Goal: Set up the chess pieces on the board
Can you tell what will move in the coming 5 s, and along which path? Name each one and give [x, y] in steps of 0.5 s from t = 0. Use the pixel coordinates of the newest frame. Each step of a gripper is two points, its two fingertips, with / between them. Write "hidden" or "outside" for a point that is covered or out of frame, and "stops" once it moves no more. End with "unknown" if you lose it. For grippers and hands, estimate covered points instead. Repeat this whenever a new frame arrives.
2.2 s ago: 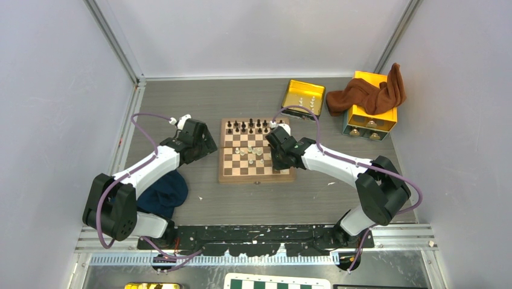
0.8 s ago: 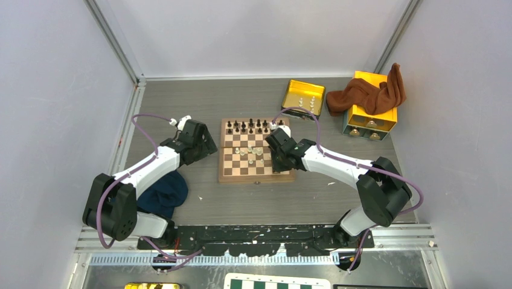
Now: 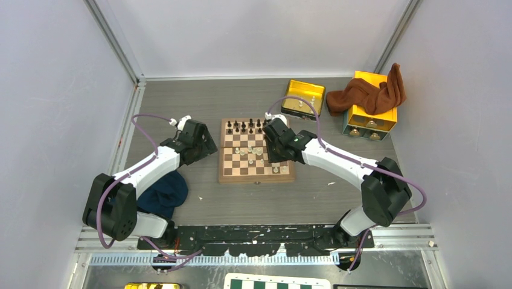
robot's right gripper: [270, 158]/[275, 157] [271, 155]/[277, 154] [271, 154]/[276, 153] [270, 154]/[275, 153] [271, 153]/[273, 152] [271, 152]/[273, 152] [267, 157]/[269, 157] [267, 166]/[269, 166] stops

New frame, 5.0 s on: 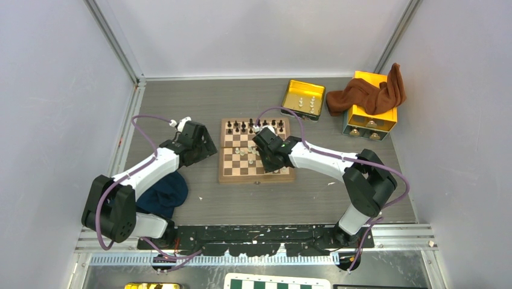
white pawn: [260, 161] hidden hidden hidden hidden hidden [260, 161] hidden hidden [284, 163] [284, 163]
robot's right gripper: [267, 169]/[270, 168] [266, 169]/[270, 167] [264, 165]/[268, 163] [261, 164]/[265, 162] [260, 162]/[265, 160] [261, 160]/[263, 160] [263, 159]/[264, 158] [274, 156]/[276, 155] [282, 159]/[283, 159] stops

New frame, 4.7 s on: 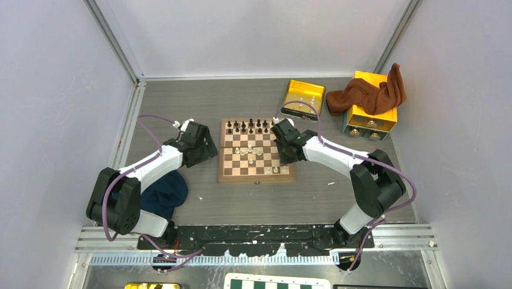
robot's right gripper: [285, 161]/[287, 161] [284, 161]/[286, 161] [283, 161]/[287, 160] [280, 152]/[284, 151] [266, 152]/[270, 150] [254, 156]/[258, 154] [250, 159]/[254, 157] [250, 159]/[254, 158] [248, 161]/[253, 159] [246, 161]/[250, 159] [244, 163]/[249, 160]

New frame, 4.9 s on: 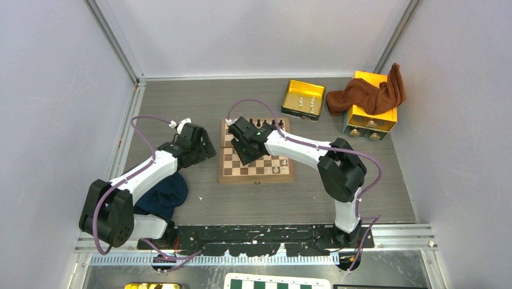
robot's right gripper: [244, 162]/[249, 160] [244, 163]/[249, 160] [246, 161]/[247, 161] [251, 160]/[252, 159] [266, 158]/[268, 157] [276, 160]/[278, 159] [275, 160]/[276, 160] [275, 161]/[277, 161] [274, 161]/[277, 160] [273, 160]/[277, 159] [267, 152]/[272, 150]

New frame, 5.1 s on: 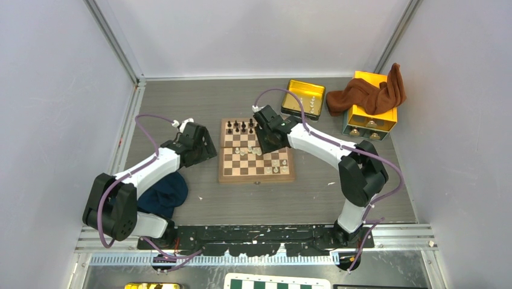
robot's right gripper: [264, 151]/[271, 149] [259, 150]/[266, 147] [257, 150]/[264, 147] [259, 149]/[261, 149] [260, 148]/[262, 147] [265, 142]/[268, 141] [268, 145]/[270, 144] [260, 155]/[262, 154] [260, 159]/[262, 158] [262, 159]/[264, 158] [264, 158]/[267, 157]

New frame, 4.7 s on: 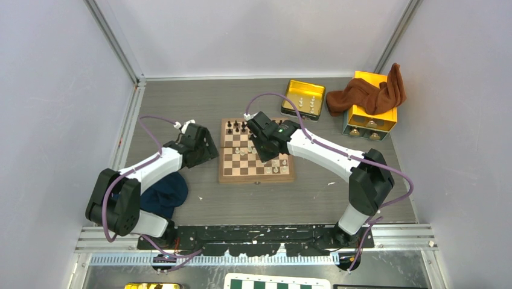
robot's right gripper: [263, 159]/[265, 158] [265, 158]/[267, 157] [265, 157]/[267, 156] [265, 153]/[268, 153] [264, 155]/[266, 154] [257, 164]/[259, 163] [254, 167]/[256, 166] [252, 167]/[254, 166] stops

